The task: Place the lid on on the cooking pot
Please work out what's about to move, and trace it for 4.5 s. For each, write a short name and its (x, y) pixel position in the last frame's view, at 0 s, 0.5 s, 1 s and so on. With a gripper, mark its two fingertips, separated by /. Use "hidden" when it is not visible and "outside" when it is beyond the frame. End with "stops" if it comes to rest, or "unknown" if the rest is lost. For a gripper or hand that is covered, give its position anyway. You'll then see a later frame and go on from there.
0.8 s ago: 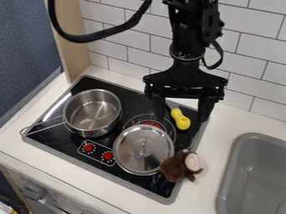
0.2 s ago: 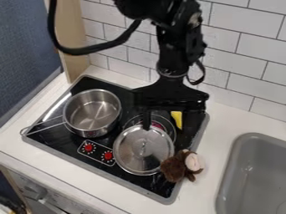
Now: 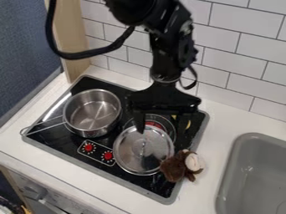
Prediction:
steel pot lid: (143, 150) (143, 150) (145, 146) (150, 138) (154, 129) (152, 120) (124, 110) (98, 104) (94, 108) (93, 109)
brown plush monkey: (181, 166) (181, 166) (183, 167) (186, 170) (190, 173) (194, 176) stops
black robot gripper: (140, 133)/(180, 136) (134, 145)/(169, 147) (132, 148)/(162, 150) (140, 140)/(162, 141) (147, 131)/(161, 132) (147, 122)/(155, 122) (120, 111)/(128, 110) (95, 106)/(102, 105) (91, 111)/(98, 110) (91, 111)/(99, 110)

